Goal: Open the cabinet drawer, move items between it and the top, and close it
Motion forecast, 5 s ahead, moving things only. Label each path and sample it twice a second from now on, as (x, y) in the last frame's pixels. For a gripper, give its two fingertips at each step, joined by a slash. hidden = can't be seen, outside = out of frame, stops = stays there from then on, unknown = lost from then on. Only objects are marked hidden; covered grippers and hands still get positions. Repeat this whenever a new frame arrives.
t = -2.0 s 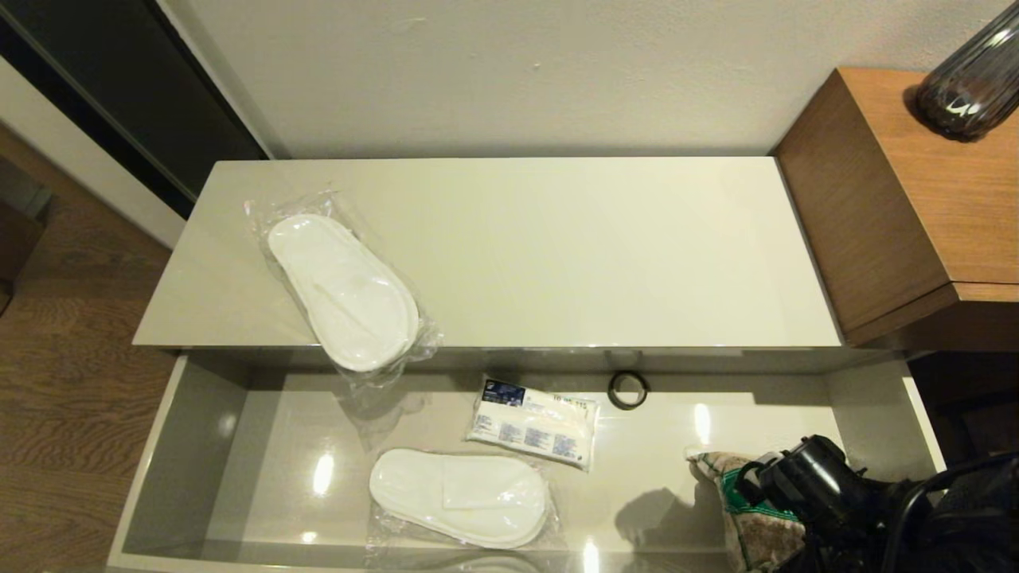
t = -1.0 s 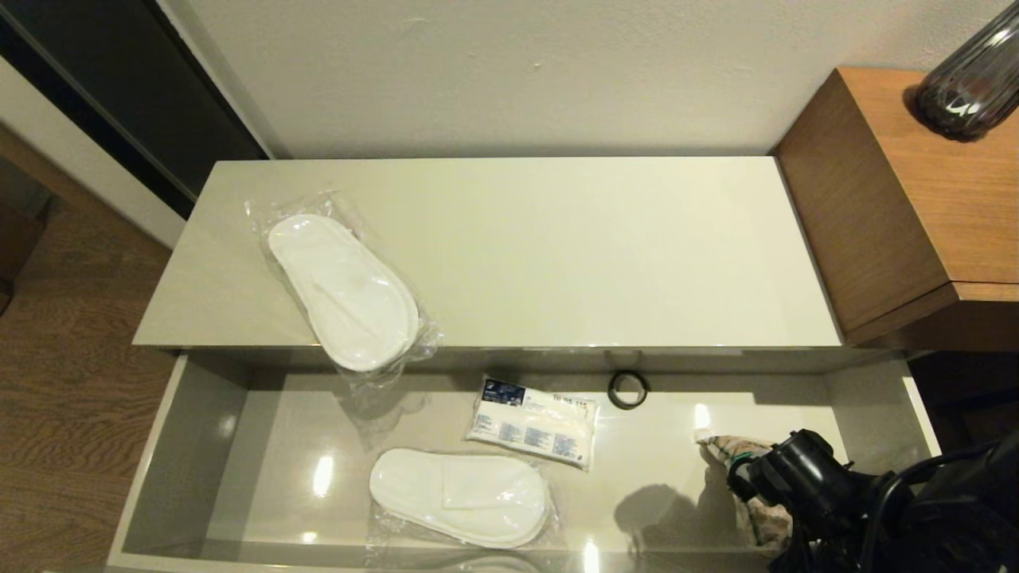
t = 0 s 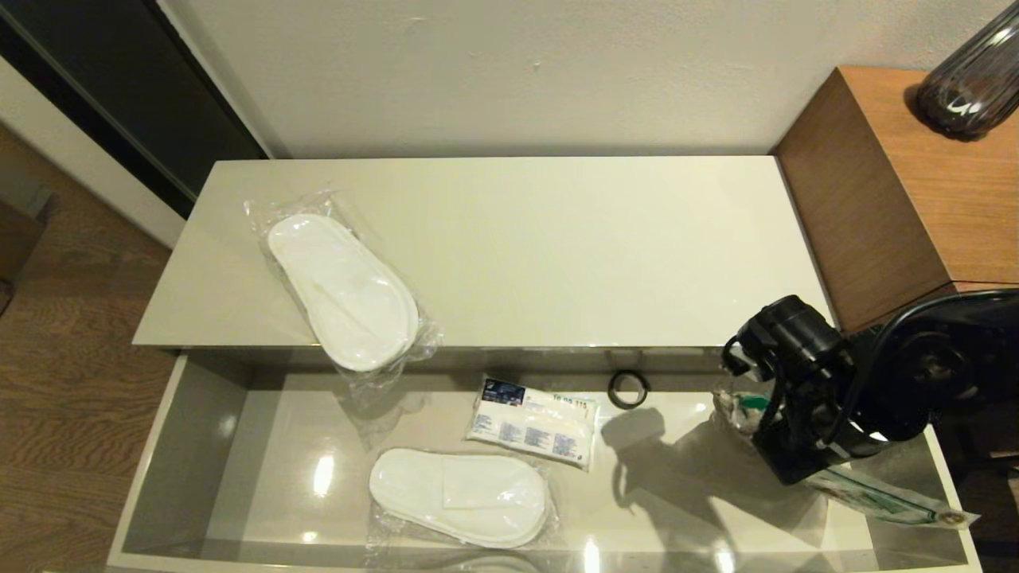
green and clear food bag: (822, 463) (827, 464) (830, 430) (854, 395) (874, 365) (877, 321) (852, 263) (811, 263) (783, 277) stops
robot's right gripper: (789, 439)/(791, 438) (823, 424)/(825, 423) (840, 386)/(842, 385) (873, 338)/(875, 337) (923, 299)/(925, 297) (919, 242)/(921, 241) (865, 136)/(867, 134) (848, 83)/(850, 81) (850, 134)/(852, 132) (848, 277)/(851, 277) (906, 434)/(909, 435)

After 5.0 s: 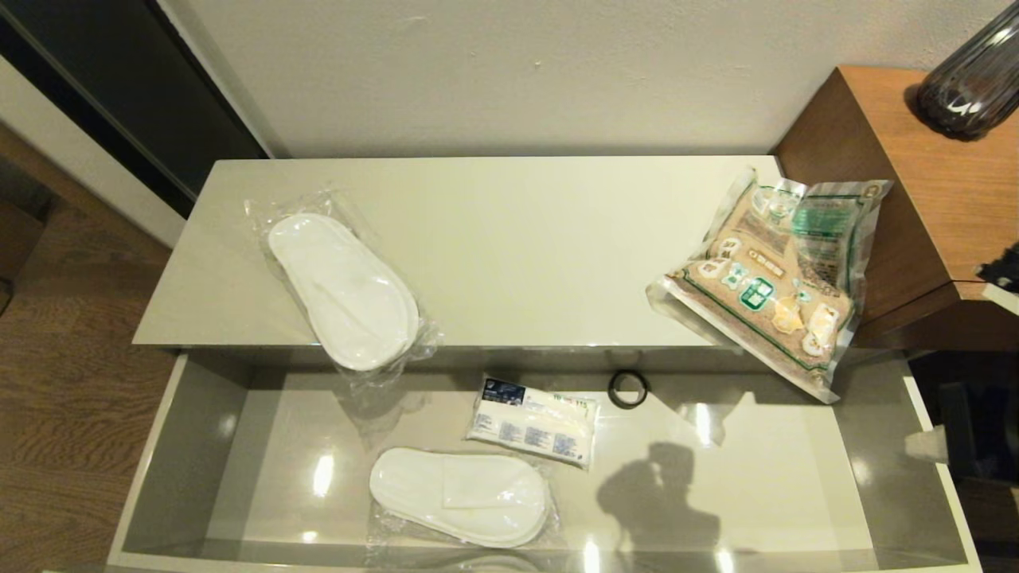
robot's right gripper: (906, 434)/(909, 435) outside outside outside outside outside outside outside outside (884, 447)/(885, 448) (857, 362)/(860, 362)

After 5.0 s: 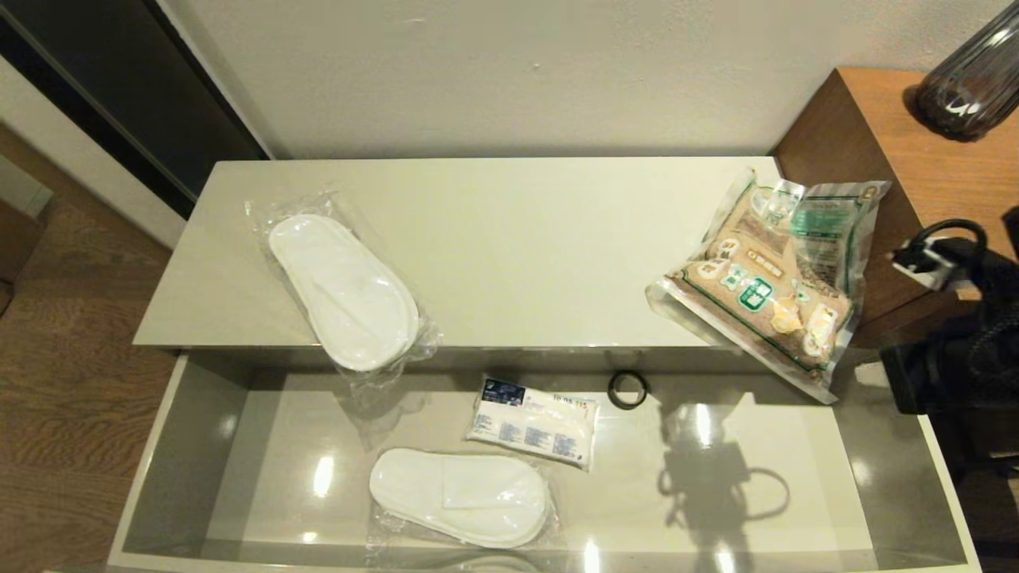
robot's right gripper: (857, 362)/(860, 362) (765, 344)/(767, 342) (720, 317)/(721, 315) (709, 321)/(715, 310) (692, 337)/(718, 292) (696, 325)/(735, 277) (722, 313)/(766, 266) (739, 306)/(772, 274) (733, 298)/(760, 275) (712, 264)/(742, 244) (751, 243)/(786, 222)

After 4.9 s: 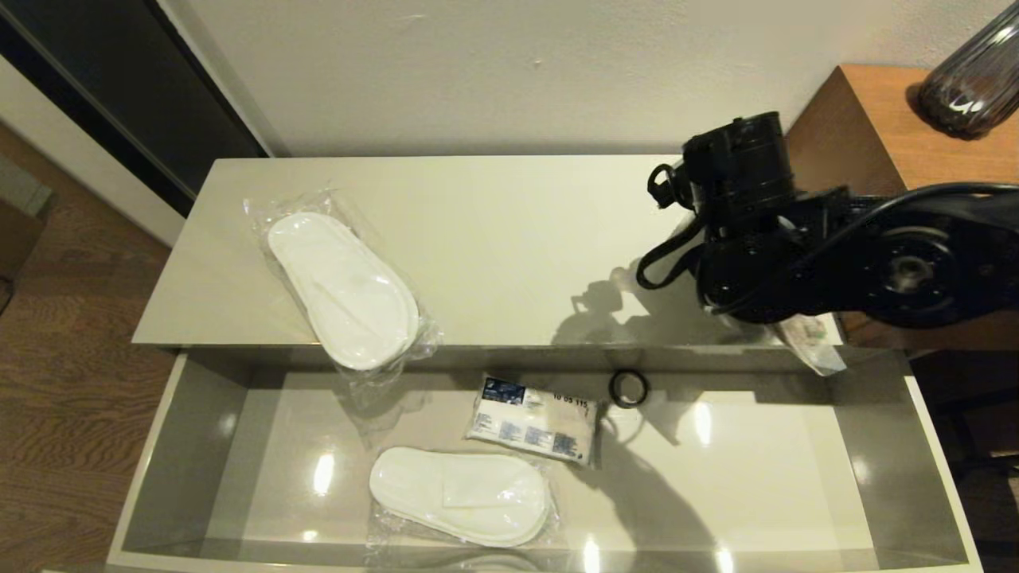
green and clear food bag: (767, 274) (805, 342) (843, 409) (880, 477) (895, 535) (878, 524) (863, 506) (828, 506) (815, 496) (825, 492) (827, 496)
robot's right gripper: (742, 236)/(776, 217) (829, 327)/(872, 307) (924, 421)/(952, 411) (893, 507)/(916, 502) outside (942, 567)/(954, 565) (906, 470)/(917, 471) (832, 507)/(840, 509) (826, 459)/(834, 462) (822, 449)/(844, 457) (802, 434)/(870, 457)

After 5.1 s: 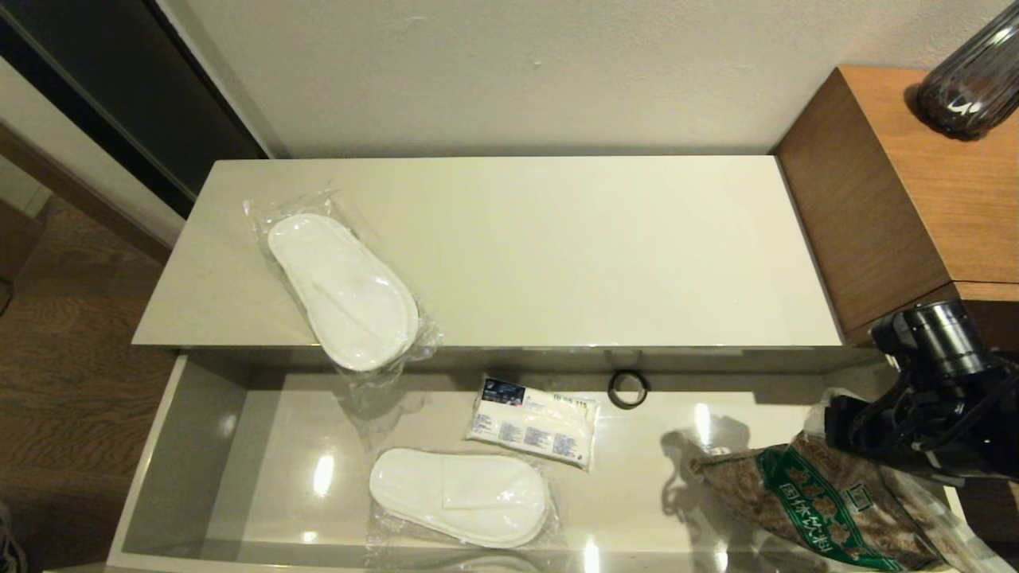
green and clear food bag: (828, 495) (834, 459) stops
robot's right gripper: (808, 415)/(884, 439) (875, 372)/(985, 388) (984, 461)/outside outside outside outside outside outside outside outside outside

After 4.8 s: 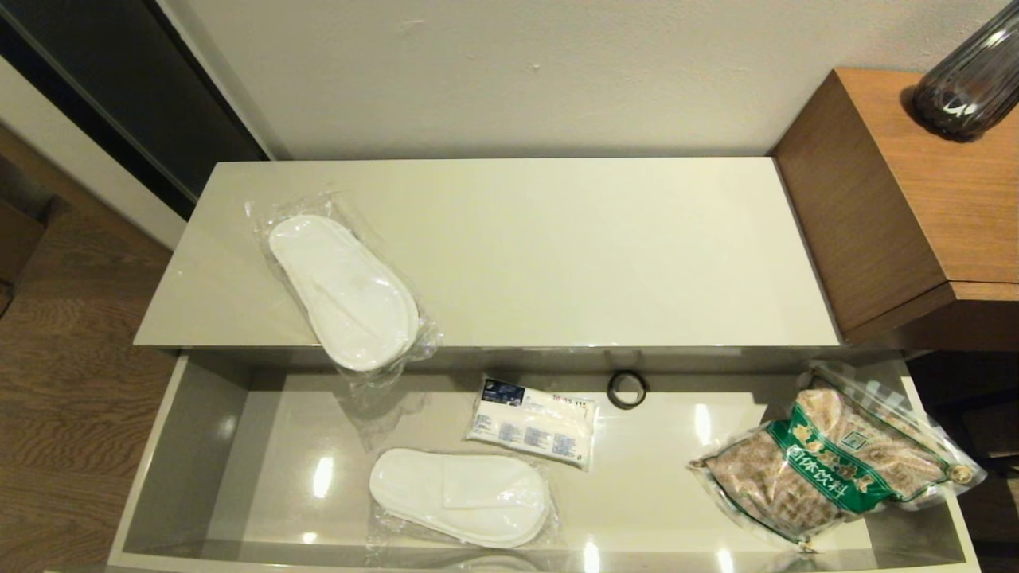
plastic-wrapped white slippers: (344, 291) (344, 291) (344, 291) (344, 291) (353, 280) (359, 271) (365, 267) (366, 266) (366, 266) (376, 259) (382, 257)
robot's left gripper: outside outside (107, 399)/(111, 397) (281, 294)/(284, 292) (302, 307)/(326, 277) (307, 302)/(340, 252) (335, 295)/(357, 234) (338, 311)/(355, 248) (343, 306)/(359, 244) (359, 290)/(369, 227) (368, 293)/(380, 231)

